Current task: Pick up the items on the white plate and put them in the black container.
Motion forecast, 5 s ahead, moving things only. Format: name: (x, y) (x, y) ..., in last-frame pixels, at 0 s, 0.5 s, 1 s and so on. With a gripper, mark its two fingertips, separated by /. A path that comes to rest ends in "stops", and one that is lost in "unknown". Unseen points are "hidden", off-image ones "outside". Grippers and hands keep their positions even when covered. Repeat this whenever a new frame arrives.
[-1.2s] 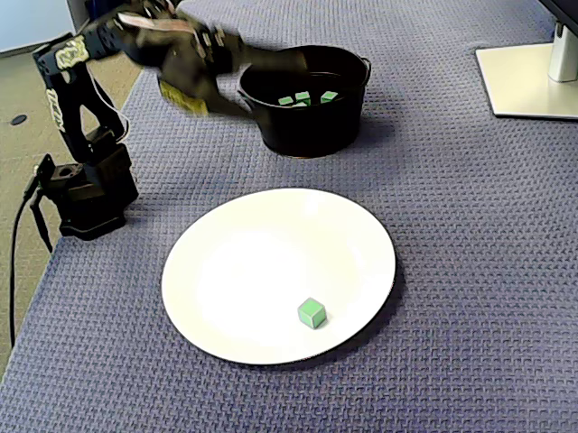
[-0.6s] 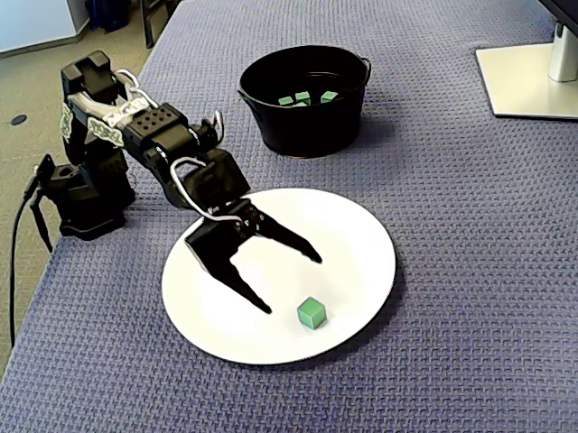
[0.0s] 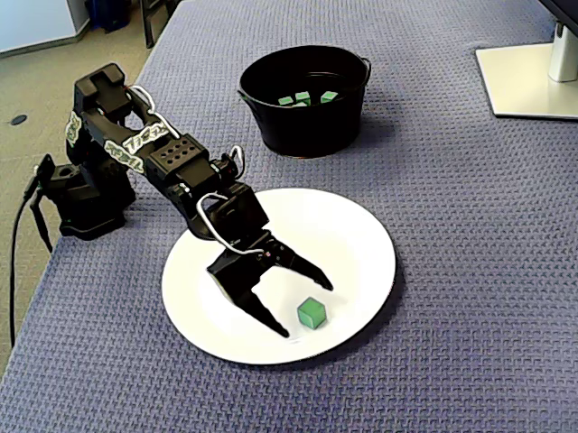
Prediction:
small green cube: (312, 313) (312, 313) (307, 317) hidden hidden (288, 64) (309, 106) (298, 108) stops
gripper: (291, 342)/(329, 316) (303, 335)/(332, 313) (304, 336)/(308, 333) (273, 233)/(277, 230) outside (296, 78)/(296, 76) (295, 89)/(299, 69) (257, 48)/(258, 40) (188, 118)/(188, 118) (185, 202)/(185, 202) (180, 205)/(181, 202)

